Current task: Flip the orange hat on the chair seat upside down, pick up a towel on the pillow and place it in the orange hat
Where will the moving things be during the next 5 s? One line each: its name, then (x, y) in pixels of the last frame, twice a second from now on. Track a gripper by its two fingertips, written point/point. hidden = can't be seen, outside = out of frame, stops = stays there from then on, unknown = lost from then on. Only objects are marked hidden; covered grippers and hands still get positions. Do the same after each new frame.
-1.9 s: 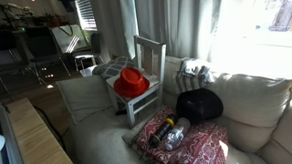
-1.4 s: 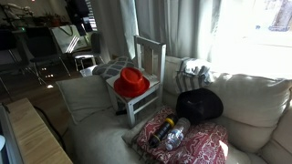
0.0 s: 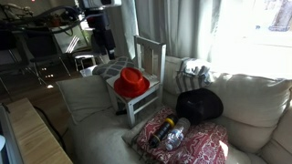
orange hat: (131, 82) (131, 82) (131, 82) (131, 82) (131, 82) (131, 82) (131, 82) (131, 82) (131, 82) (130, 79) (127, 73)
gripper: (112, 59)/(104, 55) (133, 66)/(124, 57) (137, 71)/(129, 58) (137, 76)/(129, 63) (140, 92)/(132, 78) (142, 97)/(135, 83) (143, 100)/(138, 89) (142, 101)/(137, 90) (141, 97)/(139, 93) (140, 92)/(140, 92) (135, 81)/(135, 80)

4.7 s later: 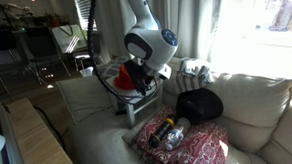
orange hat: (130, 77) (125, 69) (132, 65) (131, 64) (130, 63) (133, 58) (126, 68) (123, 71) (124, 73) (123, 73) (121, 72)
gripper: (139, 88)/(138, 88) (135, 71)/(135, 71) (140, 53)/(140, 53) (140, 51)/(140, 51) (138, 47)/(138, 47) (140, 38)/(140, 39) (128, 47)/(128, 47) (124, 52)/(123, 53) (123, 54)/(123, 54) (118, 54)/(118, 54) (113, 55)/(112, 55)

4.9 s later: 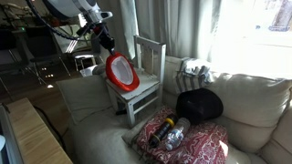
orange hat: (122, 72) (121, 72) (119, 73) (121, 73) (125, 73) (127, 73) stops
gripper: (114, 55)/(114, 55) (107, 58)/(107, 58) (106, 60)/(106, 60) (104, 65)/(104, 65) (107, 64)/(106, 64) (108, 66)/(107, 66) (109, 60)/(101, 59) (127, 41)/(114, 42) (135, 30)/(122, 32) (154, 26)/(142, 27) (183, 39)/(172, 37)

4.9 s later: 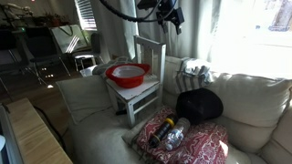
gripper: (179, 34)/(167, 33) (188, 50)/(178, 44) (187, 50)/(179, 44) (193, 53)/(183, 48) (200, 64)/(191, 57) (204, 68)/(195, 60) (205, 69)/(197, 61) (204, 68)/(195, 59) (208, 68)/(195, 61) (212, 72)/(198, 66) (211, 78)/(197, 71)

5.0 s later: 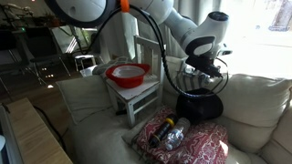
grey and white striped towel: (193, 75) (193, 74) (196, 67) (200, 54) (202, 41) (201, 31) (197, 20) (183, 8) (140, 7) (143, 9) (128, 18)
gripper: (211, 78)/(197, 71) (198, 77)/(192, 73) (195, 61)/(194, 60) (199, 44)/(198, 43) (200, 23)/(199, 22) (201, 14)/(200, 13) (200, 9)/(199, 9) outside outside outside outside

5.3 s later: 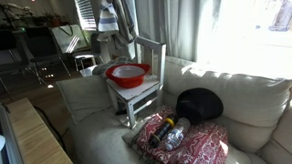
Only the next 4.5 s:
grey and white striped towel: (117, 24) (125, 36) (130, 48) (133, 56) (134, 58) (134, 59) (134, 63) (133, 67) (132, 69) (130, 72)
gripper: outside (118, 14)/(117, 13) (121, 28)/(120, 28) (128, 37)/(127, 36) (130, 40)/(129, 40) (130, 40)/(129, 40) (131, 47)/(130, 47) (129, 55)/(128, 55) (129, 60)/(128, 60) (126, 62)/(126, 62)

